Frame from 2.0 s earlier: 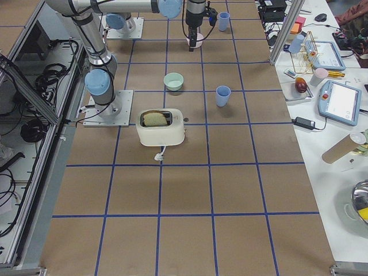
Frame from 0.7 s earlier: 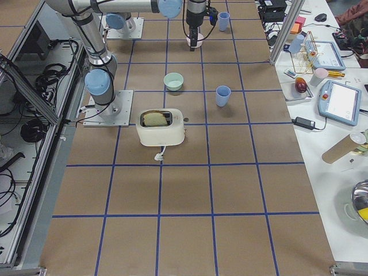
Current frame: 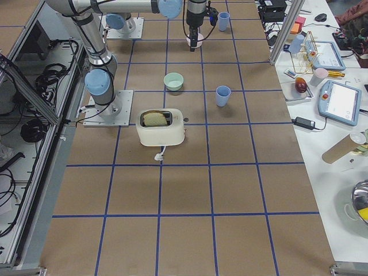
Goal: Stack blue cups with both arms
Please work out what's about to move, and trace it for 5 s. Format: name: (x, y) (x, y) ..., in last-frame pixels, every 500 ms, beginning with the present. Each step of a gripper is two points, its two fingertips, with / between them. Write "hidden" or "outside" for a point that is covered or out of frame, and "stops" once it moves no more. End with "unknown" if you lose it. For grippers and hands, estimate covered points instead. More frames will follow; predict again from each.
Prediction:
blue cup: (224, 21) (224, 21) (224, 21) (224, 21) hidden hidden hidden hidden (222, 32) (211, 46) (199, 55)
robot's left gripper: outside outside outside outside/(211, 3) (221, 11)/(222, 18) (224, 16)/(223, 23) (223, 19)/(223, 24) (224, 21)/(224, 22) (225, 32)/(225, 33) (214, 51)/(215, 51) (198, 54)/(198, 55)
robot's right gripper: (191, 40)/(192, 51) (191, 40)/(192, 51) (191, 40)/(192, 52) (195, 44)/(197, 56) (208, 57)/(210, 70) (219, 69)/(221, 81) (228, 78)/(232, 89) (228, 88)/(232, 100) (225, 93)/(229, 105) (224, 97)/(228, 108) (224, 102)/(224, 103)

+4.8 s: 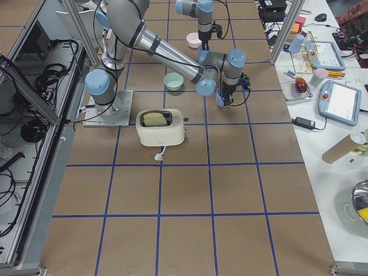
blue cup: (223, 97) (225, 91) (224, 81) (217, 64) (208, 51) (201, 45) (195, 39) (191, 40) (188, 40) (186, 41) (183, 44)
blue cup: (204, 55) (191, 55) (182, 55) stops
robot's left gripper: (204, 54)/(204, 55) (191, 54)/(191, 54) (184, 53)/(185, 55) (195, 41)/(197, 49) (208, 18)/(211, 26) outside/(210, 3) outside stops
robot's right gripper: (224, 101)/(225, 106) (225, 99)/(225, 99) (228, 87)/(228, 88) (219, 68)/(220, 68) (210, 54)/(211, 55) (201, 42)/(201, 43) (195, 40)/(195, 41) (191, 44)/(191, 44) (189, 42)/(189, 42) (186, 44)/(186, 45) (185, 46)/(185, 46)

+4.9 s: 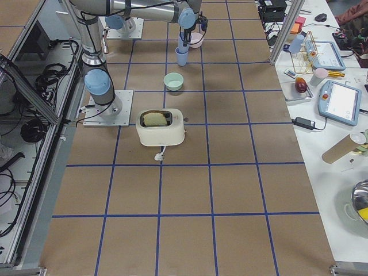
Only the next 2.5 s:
robot's right gripper: (185, 46)/(185, 46) (186, 45)/(186, 48) (194, 37)/(194, 47) (203, 38)/(204, 49) (196, 36)/(197, 48) (191, 35)/(192, 47)

